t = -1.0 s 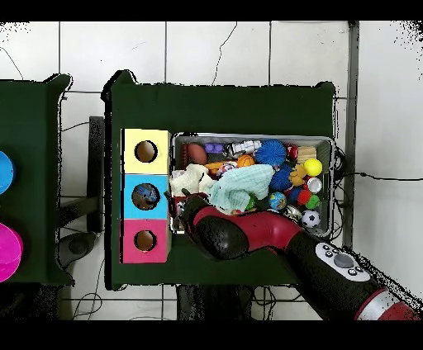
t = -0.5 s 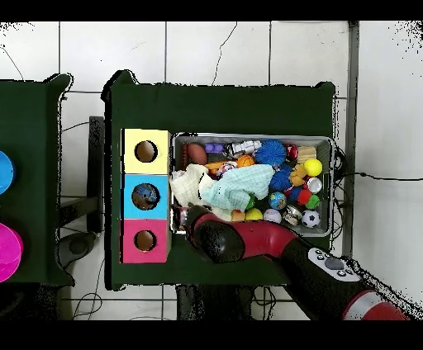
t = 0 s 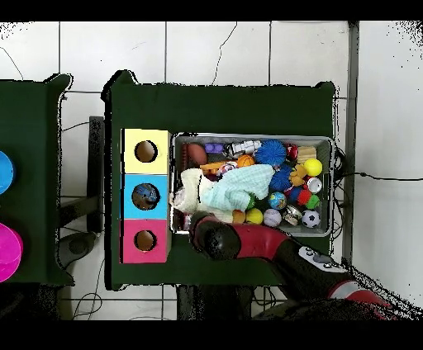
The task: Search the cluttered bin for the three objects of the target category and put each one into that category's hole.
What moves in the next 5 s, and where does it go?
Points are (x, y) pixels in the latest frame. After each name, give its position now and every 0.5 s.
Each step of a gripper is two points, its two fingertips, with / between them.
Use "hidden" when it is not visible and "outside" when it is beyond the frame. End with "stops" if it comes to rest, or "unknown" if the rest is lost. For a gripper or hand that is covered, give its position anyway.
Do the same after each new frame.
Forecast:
cream cloth: (201, 195) (202, 192) (204, 192) (217, 188) (220, 189) (224, 188) (227, 189) (236, 189) (251, 188) (264, 185) (275, 185)
light blue cloth: (238, 187) (237, 187) (237, 186) (249, 184) (252, 182) (255, 181) (257, 180) (262, 177) (269, 173) (273, 167) (272, 168)
red ball: hidden hidden hidden (192, 210) (193, 210) (195, 211) (198, 213) stops
small orange basketball: (246, 163) (246, 163) (246, 163) (252, 162) (254, 162) (255, 162) (256, 161) (258, 160) (262, 158) stops
globe ball: (277, 200) (278, 200) (278, 199) (282, 200) (282, 200) (284, 200) (285, 200) (286, 200) (288, 200) hidden hidden
yellow tennis ball: (254, 217) (256, 216) (260, 211) (265, 205) (266, 205) (267, 204) (268, 203) (270, 203) (272, 203) hidden hidden
wooden cylinder: (237, 217) (239, 217) (241, 217) (249, 216) (250, 216) (252, 216) (253, 216) (255, 216) (257, 216) hidden hidden
multicoloured patterned cloth: (227, 171) (227, 171) (227, 170) (235, 164) (236, 164) (237, 163) (238, 163) (240, 161) (244, 160) (244, 161) (242, 165)
green and yellow feather toy: (251, 200) (252, 200) (252, 199) (260, 196) hidden hidden hidden hidden hidden hidden hidden
gripper: (185, 212)/(196, 212) (186, 203)/(198, 202) (189, 199)/(201, 197) (207, 188)/(218, 186) (212, 189)/(223, 187) (218, 189)/(229, 187) (223, 191)/(234, 188) (233, 191)/(245, 188) (249, 190)/(261, 188) (268, 190)/(280, 189) (286, 189)/(298, 189)

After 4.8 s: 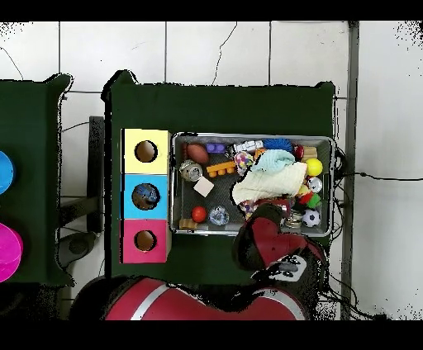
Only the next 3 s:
cream cloth: (270, 184) (283, 186) (288, 189) (289, 183) (291, 178) (289, 180) (284, 187)
light blue cloth: (273, 166) (272, 172) (272, 175) (270, 172) stops
purple spiky ball: hidden (249, 198) (229, 197) (226, 197) stops
multicoloured patterned cloth: (243, 162) (240, 168) stops
gripper: (277, 189)/(289, 188) (294, 192)/(306, 193) (299, 196)/(312, 197) (297, 192)/(310, 192) (301, 185)/(314, 186) (301, 184)/(316, 184) (293, 196)/(307, 197)

